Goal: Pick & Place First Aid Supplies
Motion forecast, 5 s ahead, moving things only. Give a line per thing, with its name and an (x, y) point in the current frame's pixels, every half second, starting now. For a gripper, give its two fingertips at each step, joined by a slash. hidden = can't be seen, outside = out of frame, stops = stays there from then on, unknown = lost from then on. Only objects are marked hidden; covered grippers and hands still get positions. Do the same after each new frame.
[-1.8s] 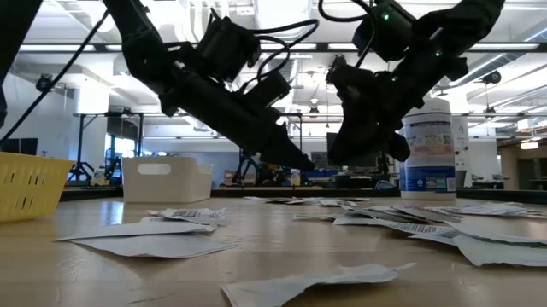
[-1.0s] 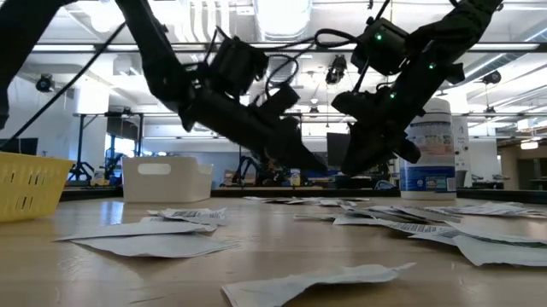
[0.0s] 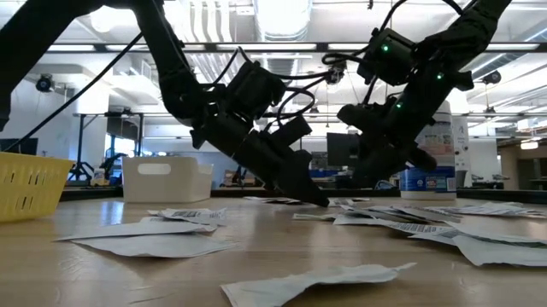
small white barcode packet: (334, 203) (334, 203) (334, 203) (334, 203) (335, 202) (337, 200) (335, 196) (356, 172) (426, 117) (516, 72) hidden
robot's left gripper: (315, 202)/(320, 204) (314, 203)/(319, 205) (314, 204)/(319, 205) (313, 205)/(318, 207) (312, 207)/(317, 209) (313, 207)/(317, 210) (300, 193)/(303, 195) (289, 158)/(291, 159) (263, 152)/(262, 152) (256, 157)/(255, 157) (257, 156)/(255, 157)
robot's right gripper: (352, 182)/(360, 186) (350, 184)/(362, 191) (348, 187)/(360, 194) (341, 199)/(352, 205) (336, 202)/(344, 208) (340, 202)/(341, 203) (341, 203)/(341, 203) (363, 179)/(364, 180) (436, 118)/(436, 118) outside outside

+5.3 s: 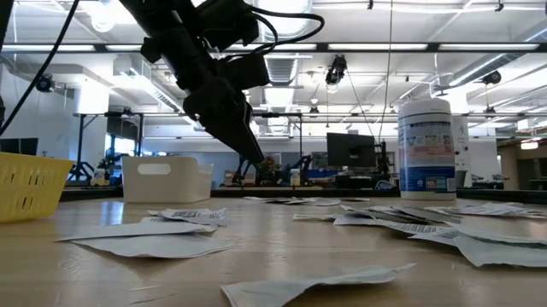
white printed packet: (181, 213) (181, 213) (181, 213) (181, 213) (181, 213) (181, 213) (181, 213) (181, 213) (183, 212) (192, 210) (197, 209)
robot's left gripper: (257, 156)/(255, 157) (257, 156)/(256, 157) (255, 156)/(254, 158) (252, 159)/(250, 162) (265, 153)/(265, 156) (247, 174)/(247, 176) (212, 162)/(208, 161) (168, 190)/(162, 190) (166, 206)/(161, 208) (185, 207)/(183, 210) (185, 207)/(186, 210)
robot's right gripper: outside outside outside outside (432, 36)/(432, 49) (391, 77)/(394, 85) (390, 85)/(392, 92) (354, 118)/(357, 122) (328, 146)/(332, 149) (290, 167)/(296, 170) (237, 189)/(251, 197)

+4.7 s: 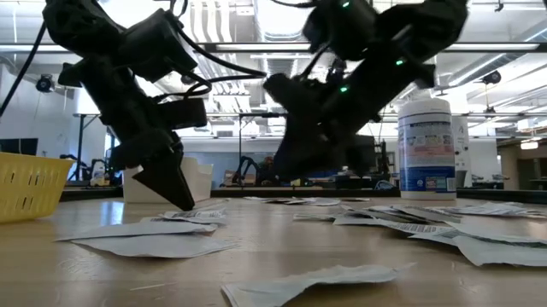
white printed packet: (197, 209) (197, 209) (203, 207) (214, 201) (252, 180) (319, 137) (428, 92) hidden hidden hidden hidden
robot's left gripper: (186, 206)/(186, 209) (185, 207)/(186, 210) (195, 202)/(196, 204) (198, 200)/(198, 203) (203, 175)/(203, 176) (203, 158)/(203, 157) stops
robot's right gripper: (269, 174)/(278, 179) (227, 191)/(242, 199) (219, 194)/(232, 202) (225, 199)/(227, 200) (255, 192)/(255, 192) (329, 128)/(329, 128) (442, 85)/(442, 85) outside outside outside outside

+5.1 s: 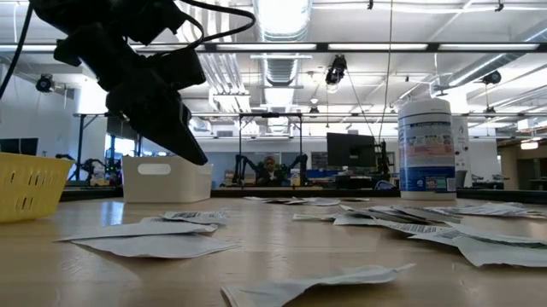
wrapped adhesive bandage: (321, 217) (321, 217) (321, 217) (321, 217) (321, 217) (318, 216) (302, 216) (282, 215) (262, 214) (255, 214) (256, 214)
robot's left gripper: (202, 159)/(200, 159) (214, 139)/(210, 134) (239, 129)/(236, 122) (273, 145)/(271, 140) (295, 176)/(294, 173) (298, 214)/(298, 215) (254, 248)/(256, 251) (218, 261)/(220, 264) (212, 257)/(215, 260) stops
robot's right gripper: outside outside (429, 101)/(431, 106) (388, 123)/(391, 128) (344, 137)/(348, 143) (333, 153)/(337, 159) (334, 175)/(339, 180) (310, 159)/(315, 164) (292, 165)/(298, 171) (283, 180)/(295, 188) (273, 208)/(287, 216)

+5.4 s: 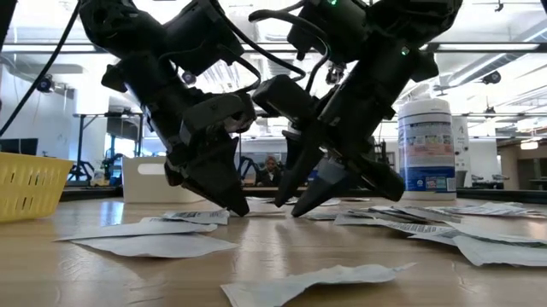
robot's right gripper: (281, 211)/(295, 220) (279, 216)/(294, 225) (288, 222)/(300, 230) (280, 219)/(283, 221) (292, 211)/(295, 213) (291, 199)/(295, 202) (279, 187)/(289, 196) (290, 166)/(287, 164) (277, 186)/(270, 178) (278, 215)/(272, 203) (282, 214)/(276, 203)

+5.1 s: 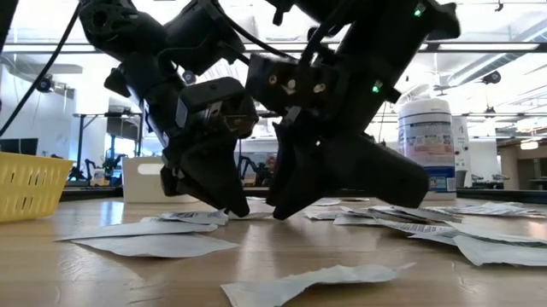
wrapped adhesive bandage: (258, 215) (268, 214) (269, 213) (273, 207) (289, 184) (304, 161) (323, 141) (307, 131) (290, 122) (280, 118) (270, 114)
robot's left gripper: (215, 263)/(220, 261) (229, 256)/(234, 252) (231, 254)/(235, 250) (238, 216)/(240, 210) (238, 173)/(237, 167) (240, 143)/(235, 136) (242, 141)/(237, 134) (243, 138)/(237, 132) (252, 121)/(244, 115) (253, 120)/(245, 114) (246, 116)/(246, 115)
robot's right gripper: (279, 214)/(273, 203) (281, 216)/(275, 205) (283, 215)/(281, 212) (288, 213)/(288, 213) (287, 190)/(287, 190) (330, 150)/(330, 150) (357, 130)/(357, 130) (336, 118)/(336, 119) (317, 108)/(317, 108) (297, 100)/(297, 100) (297, 100)/(297, 101)

